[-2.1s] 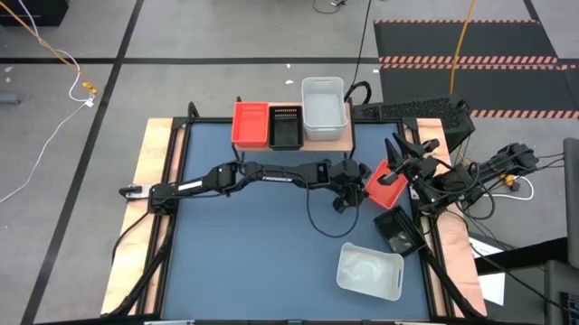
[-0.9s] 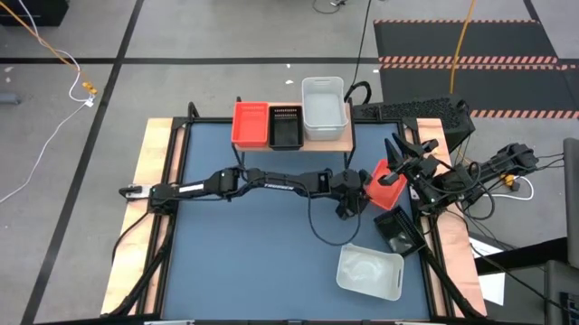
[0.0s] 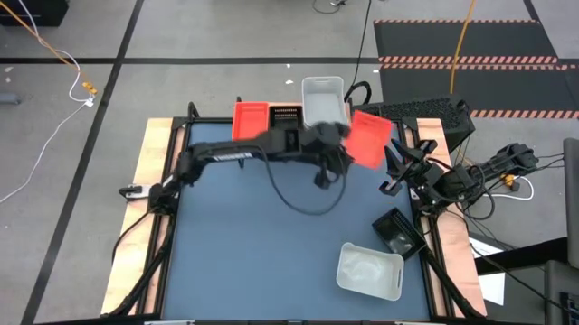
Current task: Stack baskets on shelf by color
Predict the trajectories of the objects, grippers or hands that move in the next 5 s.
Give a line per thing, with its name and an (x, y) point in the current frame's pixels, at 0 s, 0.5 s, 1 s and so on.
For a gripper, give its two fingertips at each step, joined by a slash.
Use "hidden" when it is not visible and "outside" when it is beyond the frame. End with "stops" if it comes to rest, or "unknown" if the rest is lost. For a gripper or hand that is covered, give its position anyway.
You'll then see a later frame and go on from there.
red basket: (367, 139) (297, 95) (253, 99) (242, 110) (252, 113) stops
robot's left gripper: (353, 157)/(353, 158) (294, 104)/(294, 104) (248, 118)/(248, 118) (238, 130)/(238, 131) (247, 132)/(247, 132) (249, 130)/(249, 134) (246, 129)/(246, 133) (239, 121)/(241, 132) (278, 159)/(276, 172) (279, 145)/(280, 156) (278, 140)/(280, 151)
robot's right gripper: (386, 147)/(391, 141) (386, 145)/(392, 140) (387, 140)/(393, 135) (387, 134)/(393, 129) stops

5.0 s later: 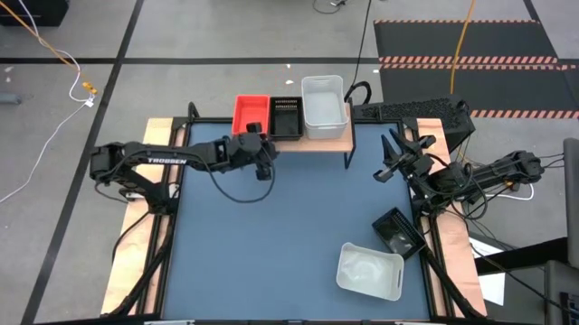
black basket: (399, 233) (399, 233) (399, 233) (399, 233) (399, 233) (399, 233) (399, 224) (386, 204) (371, 202) (369, 208) (369, 209)
robot's left gripper: (278, 140)/(280, 151) (288, 154)/(288, 165) (329, 183)/(326, 194) (370, 215)/(364, 224) (382, 231)/(375, 240) (380, 223)/(374, 231) (378, 223)/(377, 224) (368, 205)/(368, 206) (350, 209)/(350, 210) (353, 220)/(351, 224) (352, 220)/(346, 229)
robot's right gripper: (383, 135)/(389, 130) (380, 139)/(385, 133) (370, 145)/(376, 139) (368, 143)/(374, 138) (368, 143)/(374, 138) (368, 143)/(374, 138) (368, 144)/(374, 138) (368, 144)/(373, 138) (368, 144)/(374, 138) (368, 148)/(373, 142) (369, 149)/(373, 143)

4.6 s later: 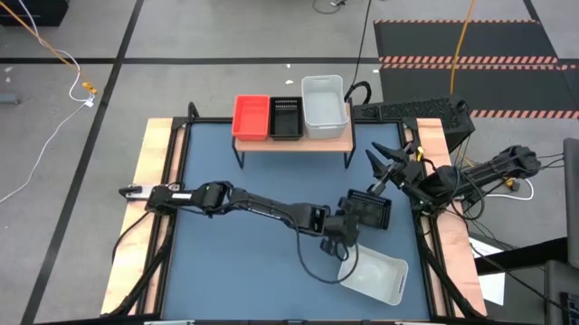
black basket: (369, 209) (369, 209) (369, 209) (369, 209) (369, 209) (369, 210) (369, 210) (372, 210) (375, 210) (373, 207) (367, 193)
robot's left gripper: (354, 221)/(351, 227) (351, 217)/(345, 226) (340, 207)/(335, 213) (348, 206)/(343, 212) (353, 189)/(350, 196) (344, 196)/(340, 202) (344, 208)/(338, 211) (353, 206)/(347, 208) (356, 206)/(351, 208) (356, 219)/(355, 219) (358, 210)/(358, 211)

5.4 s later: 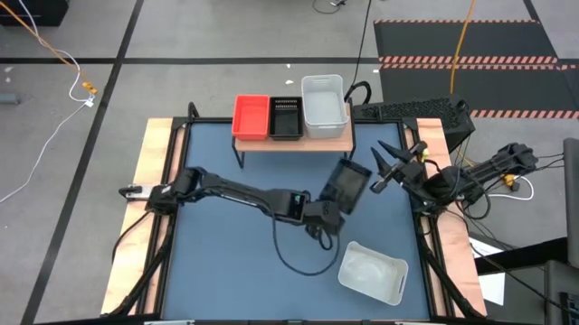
black basket: (345, 186) (325, 181) (299, 137) (283, 101) (282, 102) (284, 111) (285, 117) stops
robot's left gripper: (341, 206)/(341, 207) (323, 202)/(322, 203) (303, 163)/(303, 164) (292, 115)/(292, 116) (290, 126)/(290, 127) (289, 128)/(289, 135) (330, 187)/(327, 195) (350, 255)/(344, 260) (362, 233)/(359, 241) (366, 225)/(368, 233) (363, 229)/(366, 236)
robot's right gripper: (373, 147)/(379, 142) (374, 151)/(380, 145) (375, 150)/(381, 144) (375, 150)/(381, 144) (375, 150)/(381, 144) (375, 150)/(381, 144) (376, 149)/(382, 144) (374, 151)/(380, 145) (373, 152)/(378, 146) (373, 152)/(378, 146) (367, 158)/(372, 153)

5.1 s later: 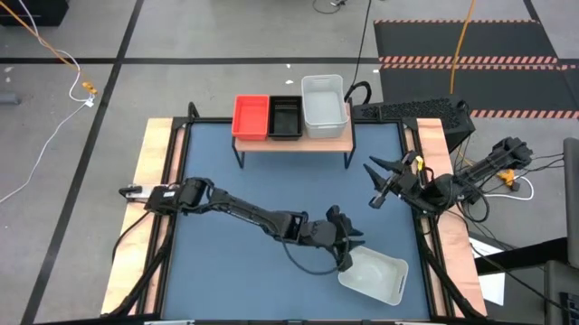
white basket: (373, 274) (373, 274) (373, 272) (372, 270) (327, 262) (318, 260) (318, 260) (318, 260) (317, 263) (320, 251) (325, 196)
robot's left gripper: (364, 234)/(366, 242) (356, 243)/(360, 250) (347, 242)/(351, 249) (345, 243)/(348, 249) (330, 231)/(330, 233) (338, 245)/(339, 254) (344, 289)/(344, 301) (326, 287)/(326, 299) (315, 292)/(315, 293) (303, 291)/(302, 291) (319, 228)/(319, 228)
robot's right gripper: (366, 163)/(370, 157) (370, 187)/(373, 180) (371, 191)/(374, 184) stops

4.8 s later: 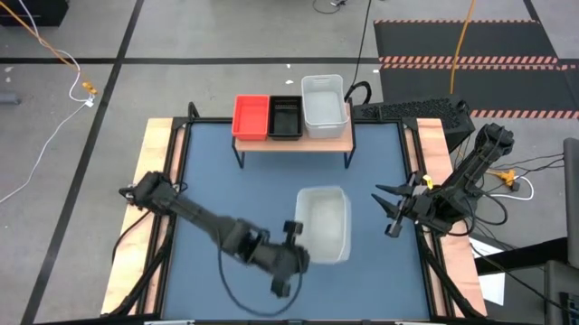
white basket: (323, 225) (327, 154) (328, 102) (323, 85) (325, 85) (323, 87) (319, 92) (321, 100) (323, 109) stops
robot's left gripper: (311, 260)/(311, 261) (315, 184)/(315, 184) (322, 132)/(322, 132) (320, 120)/(320, 121) (323, 118)/(323, 119) (322, 119)/(322, 119) (315, 121)/(316, 123) (315, 127)/(315, 131) (311, 115)/(312, 125) (314, 139)/(316, 148) (290, 173)/(291, 183)
robot's right gripper: (374, 192)/(377, 185) (375, 189)/(378, 182) (373, 186)/(376, 179) (373, 186)/(376, 179) (373, 185)/(376, 179) (373, 186)/(376, 179) (373, 186)/(376, 179) (373, 186)/(376, 179) (373, 182)/(378, 176) (374, 182)/(378, 176) (379, 209)/(380, 201)

